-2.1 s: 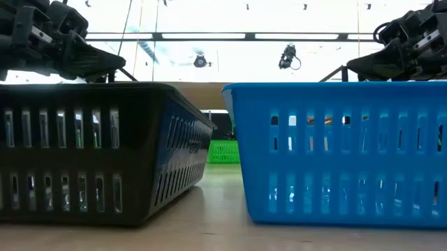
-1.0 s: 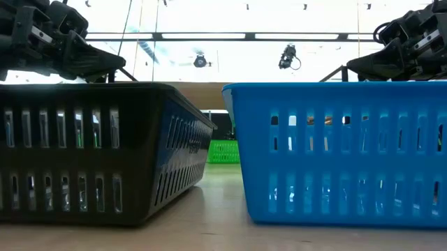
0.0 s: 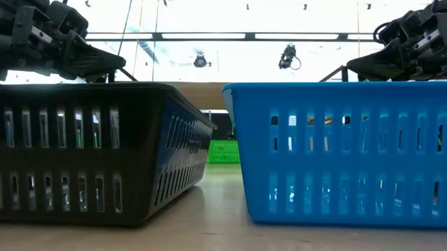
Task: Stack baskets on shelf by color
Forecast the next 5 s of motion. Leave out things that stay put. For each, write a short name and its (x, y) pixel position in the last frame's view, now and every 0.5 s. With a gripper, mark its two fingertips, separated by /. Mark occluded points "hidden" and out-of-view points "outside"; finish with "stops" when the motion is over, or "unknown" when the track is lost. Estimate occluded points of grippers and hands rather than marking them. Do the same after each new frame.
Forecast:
robot's left gripper: (125, 63)/(123, 61) (125, 62)/(123, 61) (127, 62)/(125, 60) (134, 45)/(133, 43) (138, 0)/outside outside outside outside outside outside outside
robot's right gripper: (346, 69)/(345, 70) (346, 69)/(345, 70) (346, 70)/(345, 70) (344, 70)/(343, 71) (343, 0)/(343, 1) (329, 12)/(329, 13) outside (342, 55)/(344, 57) (379, 91)/(392, 95) (401, 110)/(400, 112) (399, 125)/(403, 124)

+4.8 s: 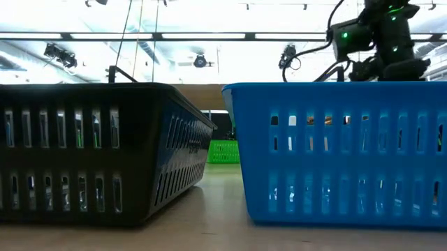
green plastic basket: hidden hidden hidden hidden hidden hidden (333, 91) (305, 61) (292, 55) (293, 61) (279, 71)
robot's right gripper: (409, 120)/(408, 120) (390, 124)/(402, 123) (357, 115)/(374, 117) (358, 125)/(376, 129) (368, 145)/(386, 147) (375, 144)/(377, 144) (338, 84)/(339, 85) (300, 40)/(301, 41) (282, 34)/(283, 36) (272, 50)/(277, 53) (277, 41)/(290, 52)

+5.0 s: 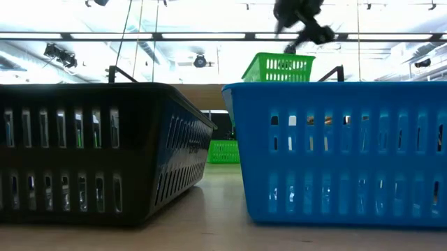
green plastic basket: (279, 71) (279, 71) (279, 71) (281, 72) (286, 72) stops
robot's right gripper: (277, 41)/(290, 52) (291, 56)/(304, 63) (290, 67)/(304, 73) (293, 82)/(306, 86) (301, 77)/(314, 79) (303, 73)/(312, 75) (306, 72)/(307, 72) (309, 73)/(311, 73) (310, 72)/(314, 73) (303, 56)/(315, 59) (305, 8)/(314, 17)

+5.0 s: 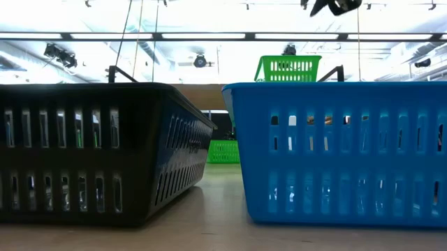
black plastic basket: (94, 151) (94, 151) (94, 151) (94, 151) (98, 152) (147, 86) (198, 25) (219, 35) (225, 55) (227, 65) (231, 69)
robot's left gripper: outside outside outside outside (53, 144)/outside (94, 88)/(92, 87) outside (212, 29)/(212, 29) (210, 69)/(210, 69) (221, 72)/(221, 71) (228, 71)/(228, 71)
robot's right gripper: (305, 8)/(314, 17) outside outside outside outside outside outside outside stops

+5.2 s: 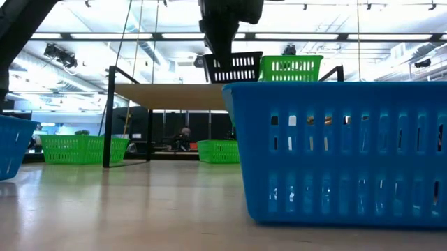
black plastic basket: (233, 69) (220, 73) (227, 73) stops
blue plastic basket: (3, 146) (3, 146) (3, 146) (3, 146) (3, 146) (3, 146) (3, 146) (4, 146) (26, 128) (78, 83) (131, 37)
robot's left gripper: (227, 72)/(227, 71) (213, 75)/(213, 75) (219, 75)/(219, 74) (219, 53)/(219, 50) outside outside outside outside outside outside (104, 11)/(103, 10)

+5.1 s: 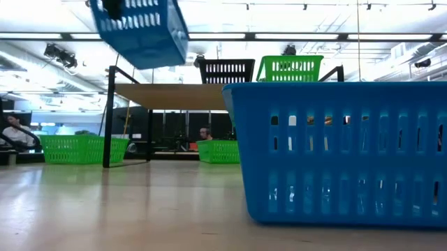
blue plastic basket: (141, 28) (150, 49) (158, 64) (164, 68) (167, 69) (164, 72) stops
robot's left gripper: (117, 20)/(117, 20) (143, 47)/(143, 46) (150, 61)/(150, 61) (157, 71)/(157, 71) (156, 73)/(156, 72) (153, 79)/(153, 79) (148, 80)/(145, 78) (158, 57)/(156, 54) (133, 24)/(132, 20) (91, 59)/(89, 56) (64, 95)/(56, 93)

